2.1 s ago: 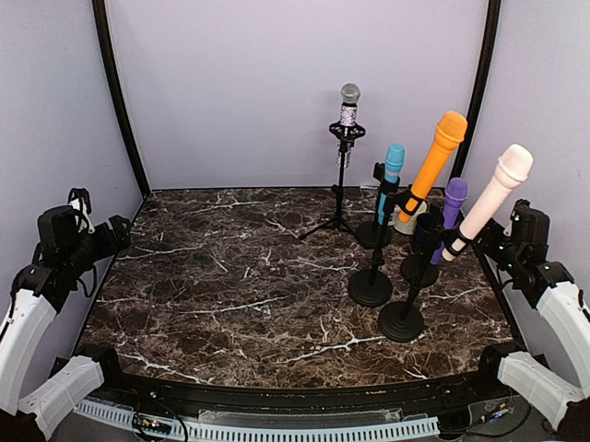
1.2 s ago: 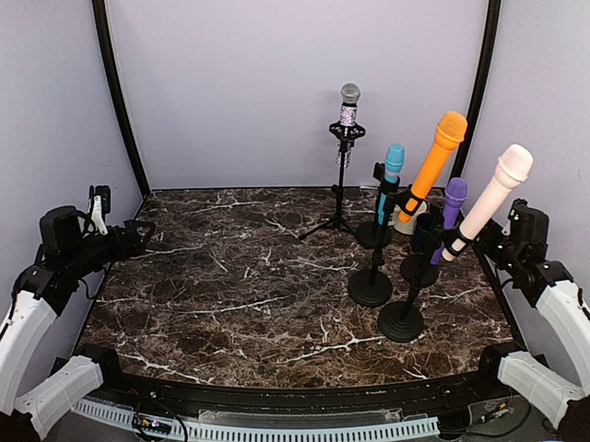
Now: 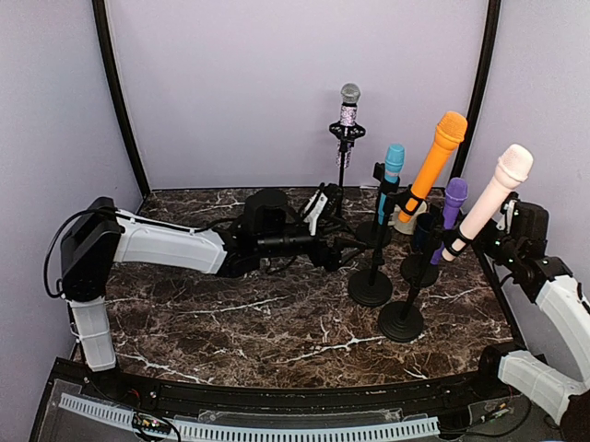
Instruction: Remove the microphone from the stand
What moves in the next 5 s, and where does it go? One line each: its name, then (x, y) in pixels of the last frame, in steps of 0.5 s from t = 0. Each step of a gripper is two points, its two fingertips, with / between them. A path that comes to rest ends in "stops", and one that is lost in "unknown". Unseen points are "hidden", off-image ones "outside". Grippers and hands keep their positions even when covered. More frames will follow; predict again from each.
orange microphone: (433, 166) (432, 165) (432, 164) (431, 164) (419, 163) (394, 162) (354, 160) (339, 162) (311, 163) (294, 167) (280, 171)
black stand of the orange microphone: (378, 255) (378, 254) (378, 253) (377, 253) (365, 253) (345, 255) (313, 256) (298, 259) (279, 265) (267, 268) (258, 272)
pale pink microphone: (489, 201) (489, 201) (489, 201) (489, 201) (489, 201) (487, 204) (483, 213) (484, 214) (484, 214) (481, 217) (477, 221)
black stand of the pink microphone: (416, 291) (416, 291) (416, 291) (416, 291) (416, 291) (415, 293) (412, 299) (412, 299) (412, 299) (411, 302) (410, 305)
left gripper: (367, 246)/(352, 227) (378, 242)/(366, 228) (389, 238)/(380, 229) (390, 237)/(383, 229) (377, 237)/(371, 230) (354, 238)/(349, 232) (318, 239)/(314, 234) (304, 242)/(300, 236) (284, 246)/(279, 241) (269, 251)/(265, 246) (258, 255)/(254, 250)
right gripper: (469, 227)/(473, 221) (469, 214)/(473, 209) (469, 202)/(473, 198) (480, 175)/(484, 172) (495, 99)/(499, 95) (444, 67)/(448, 64) (395, 65)/(398, 61) (381, 47)/(385, 43) (316, 118)/(320, 115) (293, 183)/(298, 179) (274, 233)/(280, 230)

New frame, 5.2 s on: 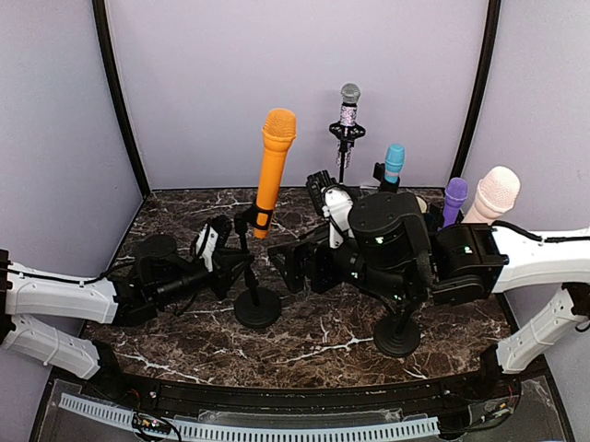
pale pink microphone: (476, 222) (469, 220) (457, 217) (445, 214) (436, 213) (431, 213) (435, 215) (445, 217) (443, 217) (435, 216) (433, 216)
black stand of the pink microphone: (409, 306) (407, 306) (402, 308) (398, 308) (396, 307) stops
left gripper: (254, 257)/(250, 251) (254, 257)/(245, 248) (252, 258)/(237, 241) (252, 257)/(233, 236) (252, 254)/(235, 234) (252, 252)/(237, 231) (252, 249)/(237, 228) (247, 244)/(231, 220) (262, 215)/(243, 187) (299, 188)/(277, 156) (304, 193)/(278, 160)
right gripper: (267, 251)/(274, 248) (268, 274)/(273, 269) (264, 290)/(267, 282) (260, 300)/(263, 290) (259, 300)/(262, 289) (258, 299)/(261, 289) (257, 299)/(261, 289) (264, 307)/(269, 299) (266, 313)/(274, 307) (263, 312)/(271, 307) (254, 284)/(262, 279)

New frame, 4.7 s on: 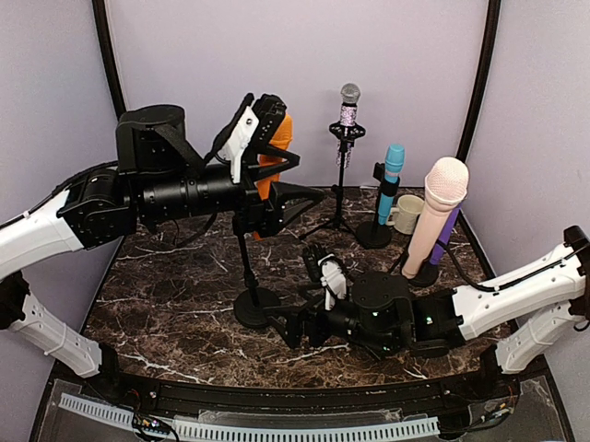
left gripper: (325, 195)/(301, 159) (293, 192)/(266, 160) (271, 194)/(244, 166) (264, 203)/(239, 178) (269, 211)/(247, 185) (316, 211)/(292, 179) (372, 222)/(346, 187) (417, 248)/(392, 219) (426, 270)/(404, 248) (429, 271)/(410, 258) (424, 267)/(409, 256)
right gripper: (263, 312)/(271, 307) (250, 269)/(257, 264) (237, 228)/(244, 223) (226, 191)/(232, 185) (234, 146)/(239, 140) (302, 79)/(307, 74) (363, 52)/(367, 47) (390, 95)/(393, 91) (388, 137)/(393, 132) (390, 158)/(394, 154) (391, 168)/(395, 164)

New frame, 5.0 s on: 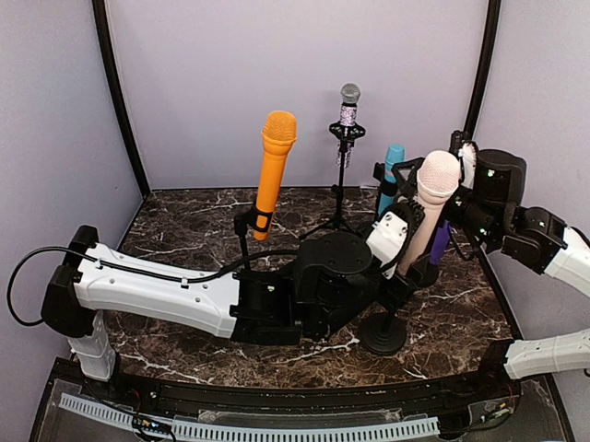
pale pink microphone: (428, 211) (423, 211) (409, 203) (354, 188) (336, 189) (337, 192) (339, 194) (341, 194) (341, 200) stops
black stand of the pink microphone: (392, 307) (391, 306) (386, 303) (354, 294) (345, 297) (346, 301) (347, 303) stops
left gripper: (424, 267)/(409, 256) (415, 266)/(404, 257) (407, 264)/(397, 253) (365, 248)/(356, 237) (351, 249)/(341, 234) (352, 254)/(340, 236) (353, 256)/(340, 237) (354, 257)/(341, 237) (355, 262)/(337, 232) (332, 262)/(322, 222) (268, 237)/(257, 207)
right gripper: (391, 168)/(395, 165) (395, 189)/(399, 184) (400, 196)/(404, 191) (388, 217)/(392, 213) (377, 271)/(380, 267) (366, 296)/(369, 292) (360, 304)/(363, 300) stops

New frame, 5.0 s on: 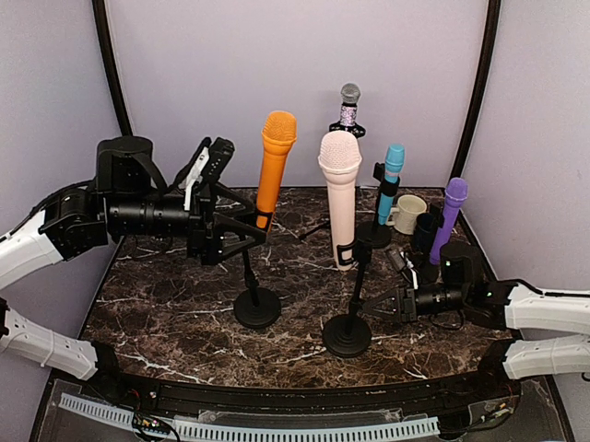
pale pink microphone: (341, 199) (342, 188) (345, 181) (339, 178) (343, 178) (340, 178) (340, 178) (341, 178) (336, 176) (337, 174) (337, 169)
black stand of the pink microphone: (351, 305) (352, 296) (354, 289) (352, 285) (353, 285) (353, 285) (353, 285) (353, 284) (351, 283) (351, 281) (351, 276)
left gripper: (266, 237)/(255, 207) (216, 191)/(189, 177) (199, 214)/(187, 208) (198, 229)/(189, 224) (201, 233)/(191, 230) stops
right gripper: (359, 308)/(361, 303) (358, 302)/(360, 296) (358, 296)/(361, 290) (356, 295)/(360, 289) (357, 295)/(360, 290) (358, 296)/(362, 290) (359, 295)/(362, 290) (358, 295)/(362, 290) (357, 295)/(360, 289) (356, 294)/(359, 288) (354, 290)/(358, 285)

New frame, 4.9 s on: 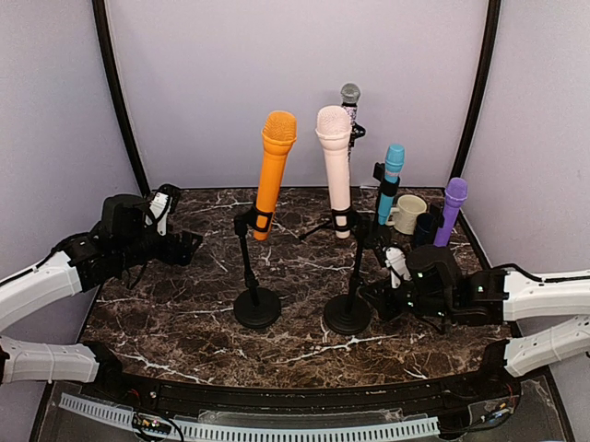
pale pink microphone: (336, 170) (337, 165) (334, 161) (333, 160) (331, 159) stops
black stand of the pink microphone: (350, 277) (351, 273) (348, 269) (348, 268) (346, 267) stops
right gripper: (354, 291)/(358, 285) (352, 288)/(358, 282) (349, 287)/(357, 280) (347, 285)/(355, 278) (344, 284)/(353, 277) (340, 282)/(351, 276) (334, 285)/(345, 279) (340, 301)/(348, 295) (350, 301)/(354, 295) (350, 280)/(355, 275) (352, 276)/(357, 270)

